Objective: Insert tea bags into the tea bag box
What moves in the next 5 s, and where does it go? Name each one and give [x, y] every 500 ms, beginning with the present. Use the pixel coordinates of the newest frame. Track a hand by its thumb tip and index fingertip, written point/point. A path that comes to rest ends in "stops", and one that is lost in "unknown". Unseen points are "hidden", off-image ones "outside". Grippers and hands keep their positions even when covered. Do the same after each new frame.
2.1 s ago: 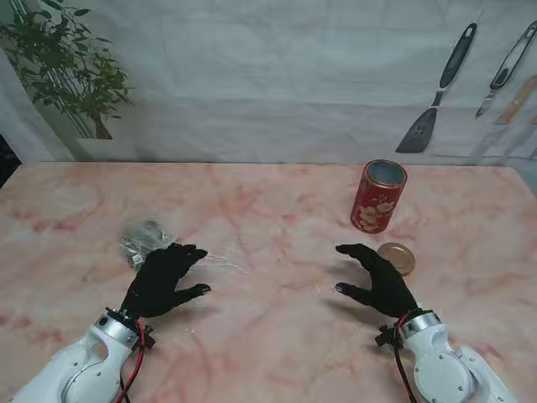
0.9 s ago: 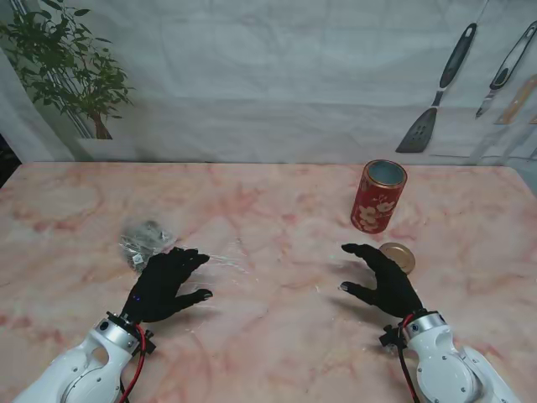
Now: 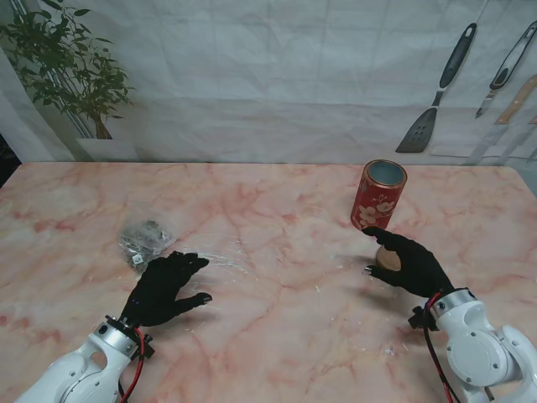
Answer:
red floral tea canister: [378, 196] [378, 196] [378, 196] [378, 196] [378, 196] [379, 196] [380, 195] [383, 192] [379, 187] [374, 183] [355, 181]
right hand: [365, 269]/[362, 230] [380, 241]/[378, 202] [388, 215]/[390, 175] [391, 207]/[390, 171] [394, 203]/[389, 176] [395, 204]/[389, 181] [395, 201]/[391, 181] [394, 195]/[396, 179] [392, 193]/[393, 179] [388, 189]/[389, 175] [371, 186]/[370, 172]

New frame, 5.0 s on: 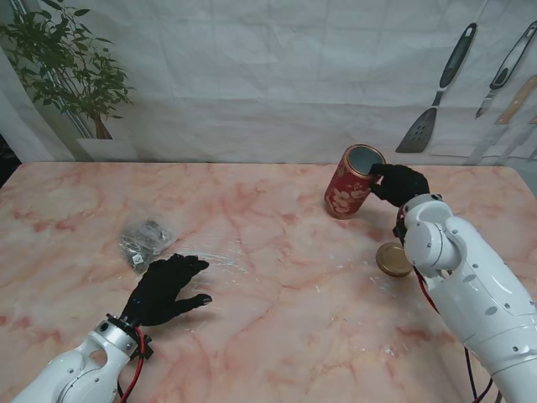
red floral tea canister: [355, 181] [324, 179] [294, 181] [282, 190] [272, 197] stops
right hand: [371, 186]/[370, 172] [341, 185]/[340, 171] [313, 186]/[310, 173] [302, 193]/[297, 179] [292, 198]/[286, 184] [289, 197]/[282, 183] [285, 200]/[275, 181] [286, 198]/[273, 171] [301, 195]/[292, 163] [318, 203]/[312, 169] [338, 230]/[333, 197]

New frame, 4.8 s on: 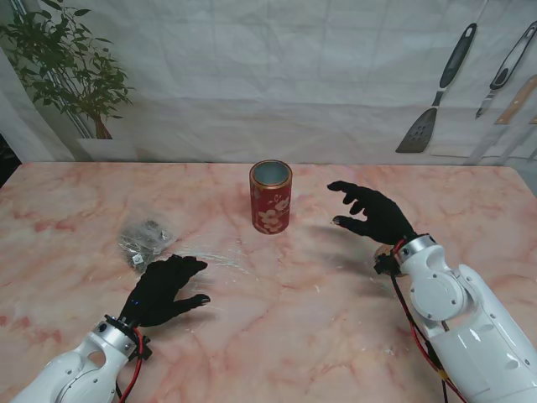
left hand: [209, 300]/[207, 264] [210, 300]/[208, 264] [210, 300]/[208, 264] [207, 295]/[204, 259] [199, 278]/[195, 241] [189, 254]/[183, 217] [173, 230]/[162, 194] [157, 215]/[138, 183] [145, 210]/[128, 184] [135, 213]/[126, 191] [130, 216]/[131, 198]
right hand: [333, 220]/[328, 186] [347, 249]/[343, 216] [352, 261]/[350, 227] [354, 268]/[352, 233] [352, 271]/[350, 236] [352, 272]/[349, 237] [352, 272]/[350, 238] [353, 273]/[351, 239] stops

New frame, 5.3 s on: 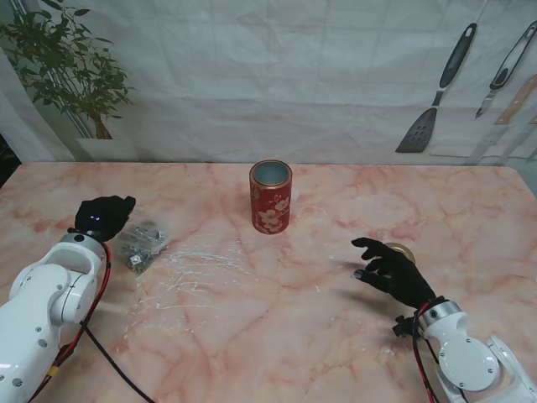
clear plastic bag of tea bags: [142, 242] [145, 242] [156, 243] [168, 245] [185, 246] [210, 248] [230, 249] [243, 251] [248, 250] [251, 249] [256, 255]
left hand: [129, 215]/[134, 201] [141, 215]/[138, 205] [153, 212]/[148, 204] [165, 210]/[158, 204] [181, 208]/[173, 203] [204, 208]/[196, 203] [224, 209]/[216, 204] [238, 211]/[231, 206] [247, 212]/[242, 207] [253, 214]/[249, 208] [266, 224]/[263, 217]
right hand: [354, 275]/[352, 242] [354, 273]/[352, 242] [352, 274]/[347, 245] [349, 275]/[341, 248] [341, 274]/[330, 249] [321, 266]/[308, 246] [303, 258]/[288, 242] [287, 249]/[274, 237] [284, 250]/[271, 242] [282, 250]/[271, 246] [278, 243]/[274, 241]

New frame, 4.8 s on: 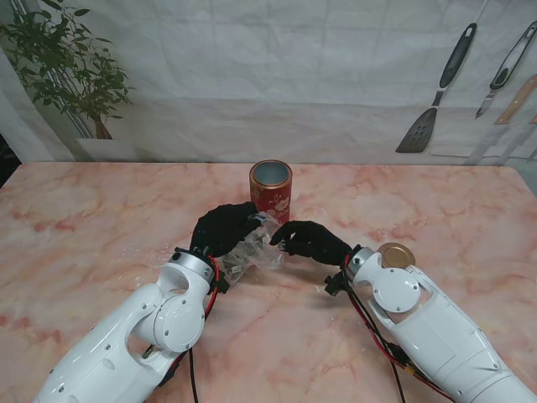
clear plastic bag of tea bags: [252, 249] [260, 263] [260, 269] [262, 270] [264, 269] [263, 268] [266, 262] [269, 261] [273, 253] [258, 251] [251, 251]
pyramid tea bag with tag: hidden hidden hidden hidden hidden hidden [273, 252] [276, 245] [284, 231] [288, 219] [292, 201]
left hand: [260, 220]/[257, 212] [274, 230]/[271, 223] [277, 232]/[274, 225] [277, 230]/[274, 224] [276, 229]/[273, 222] [274, 228]/[271, 221] [272, 225]/[268, 218] [270, 224]/[266, 218] [262, 220]/[259, 213] [255, 216]/[251, 209] [247, 214]/[243, 208]
right hand: [279, 246]/[270, 243] [276, 241]/[280, 238] [279, 245]/[283, 242] [284, 255]/[281, 249] [286, 255]/[282, 249] [285, 253]/[282, 247] [285, 247]/[282, 243] [287, 238]/[285, 232] [293, 223]/[292, 217] [297, 212]/[297, 206] [300, 194]/[300, 188]

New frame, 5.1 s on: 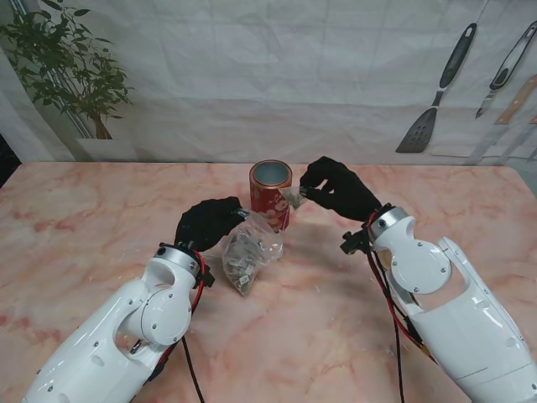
pyramid tea bag with tag: [293, 197] [286, 181] [282, 164] [284, 148] [283, 141] [279, 141] [280, 158] [281, 171] [279, 173] [276, 170] [273, 172]
right hand: [300, 191]/[300, 185] [293, 173]/[294, 167] [289, 155]/[290, 149] [291, 140]/[293, 134] [290, 133]/[292, 127] [286, 133]/[287, 127] [287, 151]/[288, 145] [287, 165]/[288, 159] [285, 167]/[286, 161] [282, 163]/[283, 157] [279, 165]/[280, 158]

